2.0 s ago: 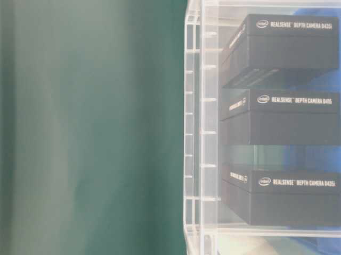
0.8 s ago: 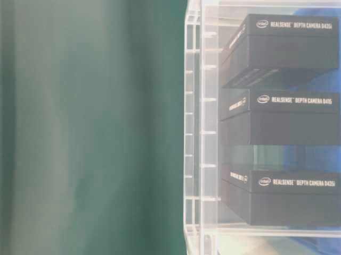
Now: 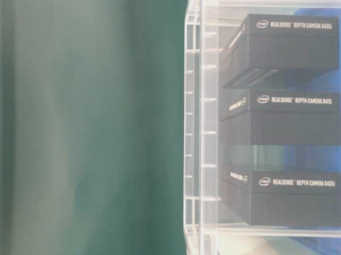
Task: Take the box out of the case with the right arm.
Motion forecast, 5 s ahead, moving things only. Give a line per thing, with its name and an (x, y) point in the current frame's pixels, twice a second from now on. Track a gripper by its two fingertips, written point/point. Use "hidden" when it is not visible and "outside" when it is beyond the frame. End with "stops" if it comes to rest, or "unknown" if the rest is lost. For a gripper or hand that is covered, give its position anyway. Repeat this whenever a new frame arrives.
robot's right gripper: outside outside outside outside outside outside outside outside outside (136, 53)/outside (137, 142)/(144, 83)

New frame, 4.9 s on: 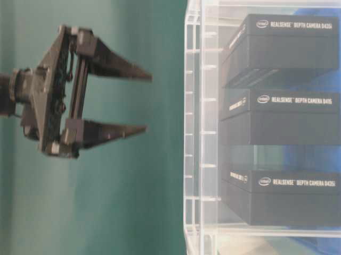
robot's right gripper: (139, 132)/(146, 72) (138, 155)/(146, 94) (138, 155)/(146, 95) (138, 155)/(146, 95) (138, 155)/(147, 95) (138, 155)/(146, 95) (138, 155)/(146, 95) (145, 157)/(152, 96) (166, 155)/(170, 95) (213, 157)/(216, 96) (246, 154)/(249, 92)

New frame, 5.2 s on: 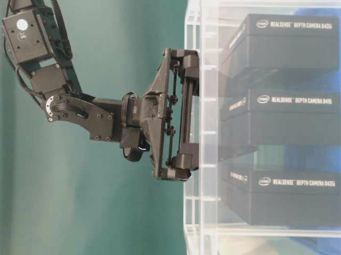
black RealSense D415 box: (280, 118) (280, 117) (280, 117) (250, 115) (183, 110) (115, 106) (104, 105) stops
robot's right gripper: (248, 154)/(251, 92) (253, 154)/(256, 96) (255, 148)/(257, 102) (240, 144)/(241, 98) (163, 140)/(164, 94) (93, 131)/(95, 85) (89, 130)/(91, 83) stops

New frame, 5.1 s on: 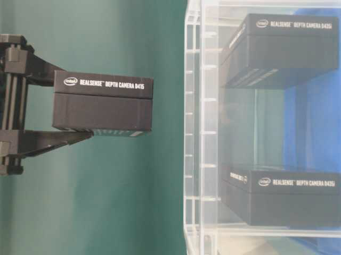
black RealSense D415 box: (103, 103) (81, 82) (62, 62) (60, 48) (235, 58) (317, 67) (329, 88) (331, 93) stops
robot's right gripper: (86, 131)/(88, 82) (69, 131)/(70, 69) (31, 114)/(36, 25) (46, 113)/(49, 22) (178, 126)/(177, 34) (329, 116)/(328, 28) outside outside (264, 134)/(269, 18) (137, 135)/(142, 23) (141, 94)/outside

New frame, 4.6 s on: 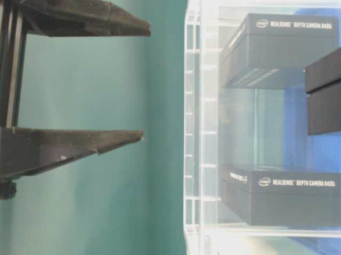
robot's right gripper: (136, 136)/(141, 24) (140, 68)/outside outside outside outside outside outside outside (143, 75)/(149, 16) (144, 182)/(155, 122) (145, 226)/(159, 164)

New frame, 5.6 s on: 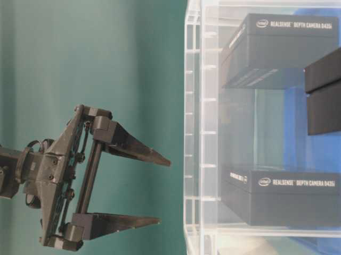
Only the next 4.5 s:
robot's right gripper: (150, 224)/(163, 158) (152, 224)/(165, 158) (153, 225)/(166, 159) (155, 229)/(169, 163) (156, 227)/(170, 162) (184, 220)/(193, 156) (225, 223)/(234, 160) (242, 222)/(250, 158) (252, 223)/(259, 159) (253, 214)/(259, 167)

